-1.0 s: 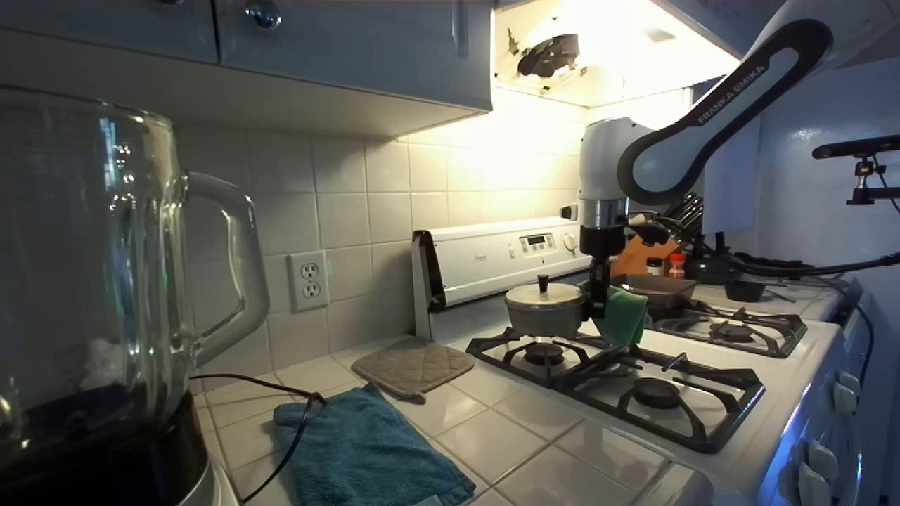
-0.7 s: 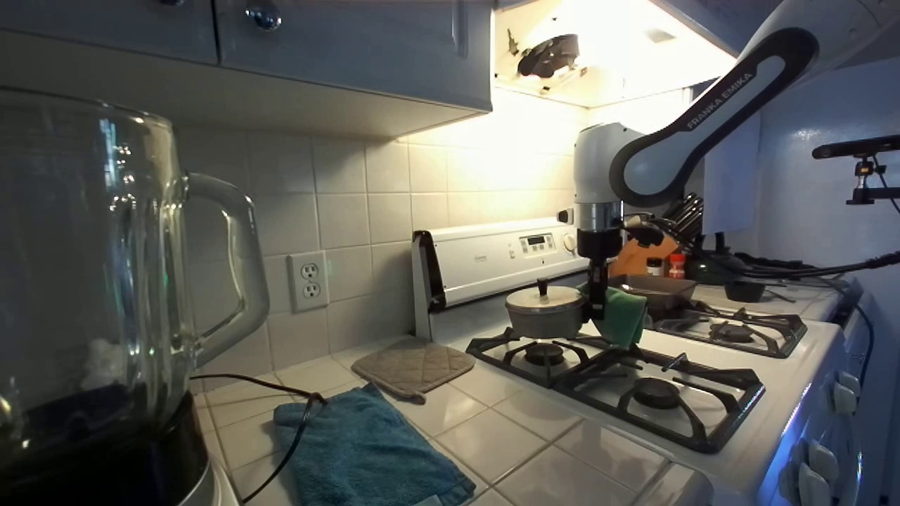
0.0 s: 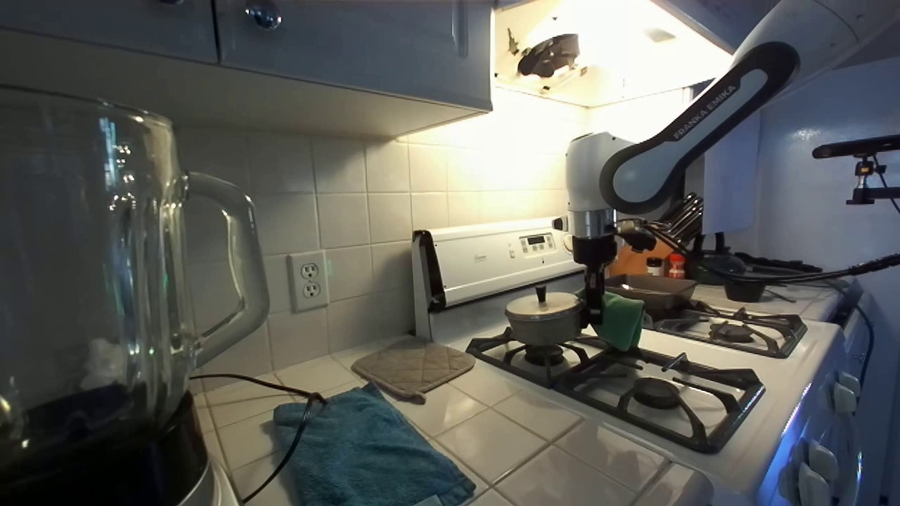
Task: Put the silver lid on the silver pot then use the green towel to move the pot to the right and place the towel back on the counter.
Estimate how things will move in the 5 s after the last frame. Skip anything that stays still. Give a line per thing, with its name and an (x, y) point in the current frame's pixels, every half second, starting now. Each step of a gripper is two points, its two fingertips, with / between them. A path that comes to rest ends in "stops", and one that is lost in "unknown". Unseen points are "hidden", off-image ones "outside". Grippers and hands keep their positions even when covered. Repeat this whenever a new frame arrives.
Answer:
green towel: (612, 319) (609, 322) (610, 324) (613, 329) (613, 329) (613, 329) (610, 325) (608, 322) (590, 316) (567, 330) (553, 367)
gripper: (597, 319)/(597, 324) (593, 321)/(593, 327) (593, 323)/(592, 329) (596, 324)/(595, 332) (593, 316)/(591, 328) (591, 306)/(589, 319) (593, 304)/(592, 307) (587, 295)/(587, 296) (573, 277)/(573, 278) (554, 282)/(555, 283) (537, 311)/(538, 313)

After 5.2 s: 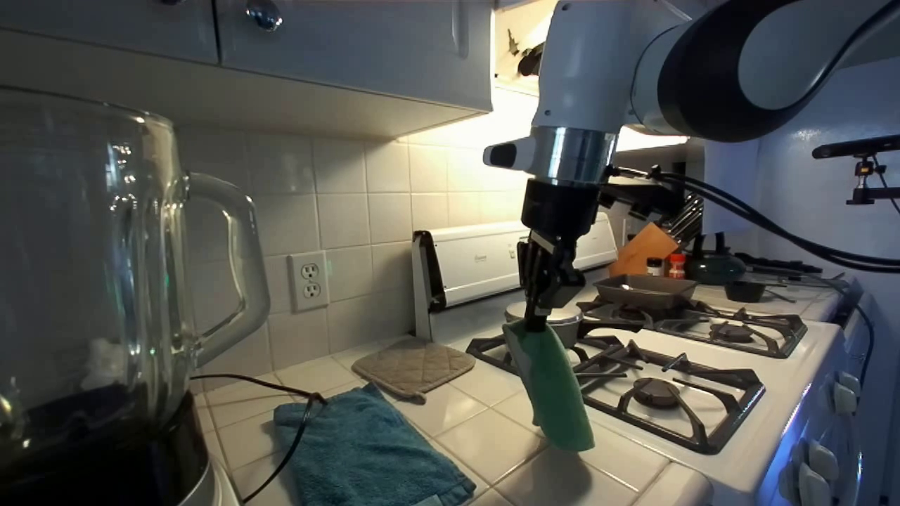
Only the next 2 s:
green towel: (550, 384) (550, 422) (550, 446) stops
gripper: (531, 326)/(533, 328) (519, 327)/(534, 348) (525, 303)/(541, 331) (572, 296)/(572, 316) (634, 293)/(630, 311)

